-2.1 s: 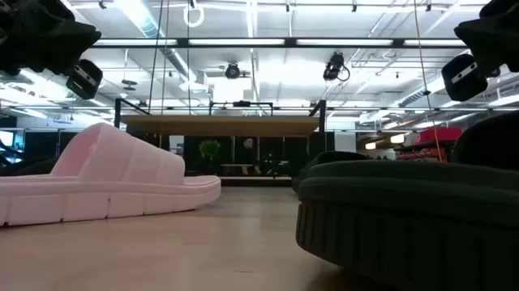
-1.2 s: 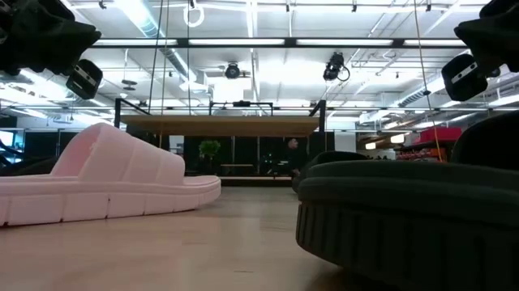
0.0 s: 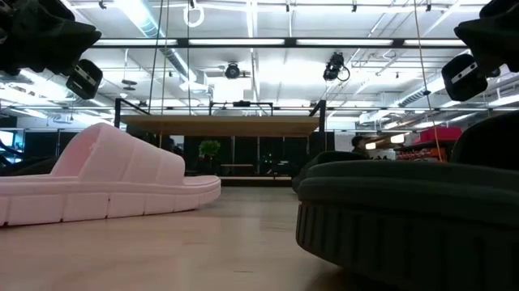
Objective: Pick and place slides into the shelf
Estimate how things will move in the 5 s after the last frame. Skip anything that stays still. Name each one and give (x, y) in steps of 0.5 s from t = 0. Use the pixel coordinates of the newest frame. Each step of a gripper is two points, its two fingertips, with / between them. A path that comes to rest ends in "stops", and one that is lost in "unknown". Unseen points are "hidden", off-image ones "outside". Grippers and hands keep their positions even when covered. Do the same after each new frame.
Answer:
black slide sandal: (349, 175) (349, 175) (349, 175) (349, 175) (349, 175) (349, 175) (349, 175) (349, 175) (350, 174) (348, 134) (323, 41)
robot's left gripper: (96, 34)/(91, 29) (96, 33)/(92, 29) (96, 26)/(93, 23) (117, 42)/(114, 38) (131, 57)/(122, 42) (131, 53)/(123, 39) (136, 39)/(131, 26) (136, 38)/(132, 25) (136, 38)/(132, 26) (138, 49)/(135, 36) (138, 49)/(135, 36)
robot's right gripper: (463, 23)/(459, 27) (463, 23)/(459, 27) (463, 23)/(459, 27) (463, 24)/(459, 26) (463, 7)/(459, 8) (418, 63)/(413, 68) (402, 87)/(393, 92) (356, 137)/(347, 134) (333, 175)/(329, 168) (330, 168)/(328, 165) (299, 33)/(298, 33)

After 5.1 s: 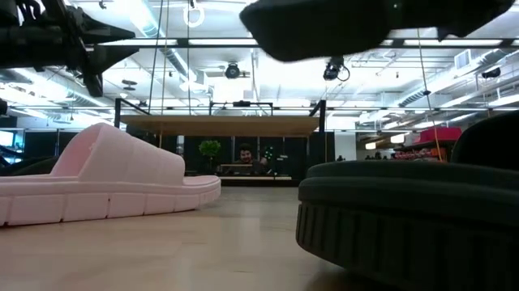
black slide sandal: (318, 23) (272, 64) (283, 106) (291, 108) stops
black slide sandal: (446, 209) (446, 209) (446, 209) (446, 209) (446, 209) (446, 209) (446, 209) (446, 209) (442, 211) (435, 215) (428, 219)
robot's left gripper: (137, 46)/(134, 33) (136, 38)/(132, 26) (138, 49)/(135, 37) (138, 52)/(135, 40) (138, 51)/(136, 41) (138, 60)/(135, 51) (129, 25)/(124, 16) outside (182, 43)/(175, 39) (235, 48)/(225, 44) (256, 35)/(247, 30)
robot's right gripper: (294, 14)/(294, 14) (265, 62)/(266, 62) (282, 107)/(283, 106) (291, 112)/(293, 110) (288, 102)/(293, 97) (337, 61)/(334, 71) (509, 60)/(473, 84) (426, 96)/(419, 110) (466, 44)/(469, 74) outside outside

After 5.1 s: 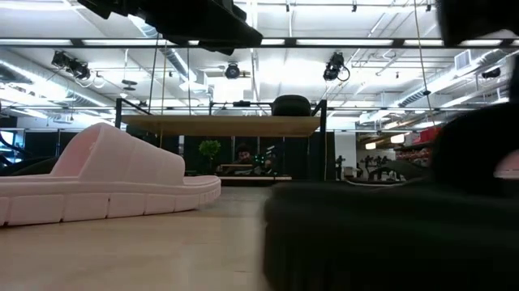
black slide sandal: (427, 220) (406, 210) (418, 210) (427, 221) (377, 215) (326, 208) (316, 208) (307, 148) (294, 86) (285, 78) (279, 60)
robot's left gripper: (256, 36)/(247, 30) (252, 40)/(243, 35) (248, 43)/(239, 38) (247, 43)/(239, 38) (247, 43)/(239, 38) (235, 29)/(225, 21) (233, 27)/(222, 18) outside outside/(264, 9) (295, 25)/(288, 51) (296, 22)/(296, 25)
robot's right gripper: outside (437, 113)/(440, 139) outside outside outside (441, 119)/(445, 146) (427, 122)/(427, 123) (349, 44)/(349, 45) (334, 12)/(334, 12) (318, 11)/(318, 11) (317, 15)/(317, 16)

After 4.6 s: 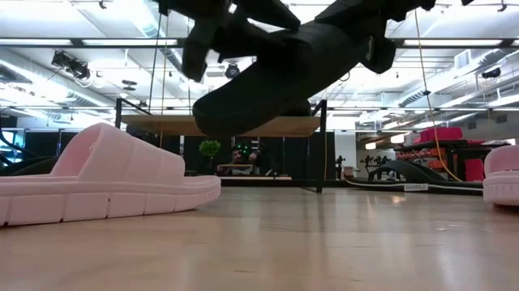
black slide sandal: (284, 79) (277, 55) (264, 53) (251, 66) (247, 90) (251, 97) (255, 105) stops
robot's left gripper: (295, 24)/(290, 47) (294, 24)/(294, 26) (253, 40)/(253, 41) (250, 54)/(250, 54) (240, 91)/(240, 92) (249, 106)/(250, 108) (255, 102)/(257, 104) (259, 94)/(265, 101) (260, 46)/(263, 53) (158, 44)/(137, 41) (96, 10)/outside
robot's right gripper: (318, 13)/(318, 13) (316, 16)/(316, 20) outside/(331, 6) (337, 10)/(335, 24) (342, 28)/(340, 40) (342, 28)/(340, 39) (342, 28)/(340, 39) (342, 28)/(340, 39) (342, 28)/(340, 39) (343, 29)/(340, 40) (345, 62)/(344, 74)

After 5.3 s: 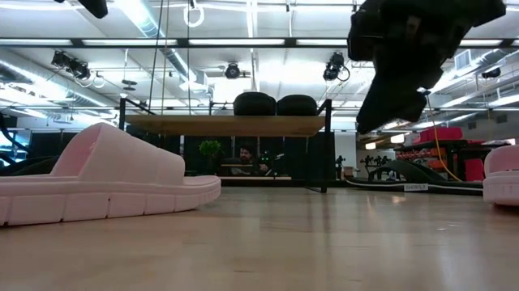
pink slide sandal: (508, 177) (508, 177) (508, 177) (507, 173) (499, 164) (465, 147) (371, 103) (277, 60) (236, 52) (230, 67) (224, 82)
robot's left gripper: (99, 13)/outside (97, 13)/outside (95, 12)/outside (94, 12)/outside (93, 12)/outside (93, 12)/outside (88, 16)/(69, 7) (87, 38)/(83, 38) (104, 42)/(102, 43) (108, 46)/(107, 46) (93, 48)/(92, 48)
robot's right gripper: (358, 118)/(358, 128) (514, 125)/(516, 134) outside outside outside (459, 117)/(460, 117) outside (255, 11)/(255, 11) (237, 29)/(238, 29) (214, 54)/(214, 54) (229, 74)/(230, 74)

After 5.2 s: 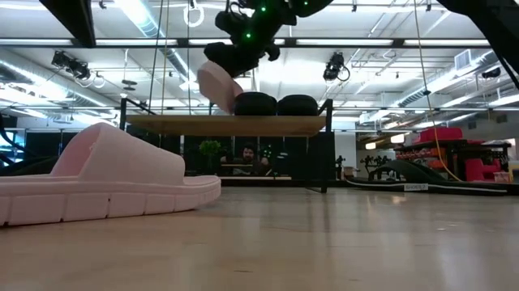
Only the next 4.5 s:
pink slide sandal: (221, 88) (212, 95) (205, 104) (203, 107) (203, 107) (203, 107) (204, 107) (207, 107) (211, 108) (212, 108)
robot's left gripper: (91, 47)/(90, 48) (91, 47)/(90, 48) (91, 47)/(90, 48) (111, 48)/(110, 49) (155, 68)/(155, 68) (178, 92)/(178, 92) (167, 102)/(167, 102) (184, 118)/(184, 118) (194, 119)/(194, 119) (165, 111)/(165, 111)
robot's right gripper: (229, 77)/(230, 77) (225, 80)/(229, 80) (219, 79)/(225, 79) (201, 71)/(201, 71) (266, 17)/(267, 17) outside (338, 18)/(339, 18) (340, 8)/(341, 8) (335, 15)/(336, 15) (334, 20)/(335, 19)

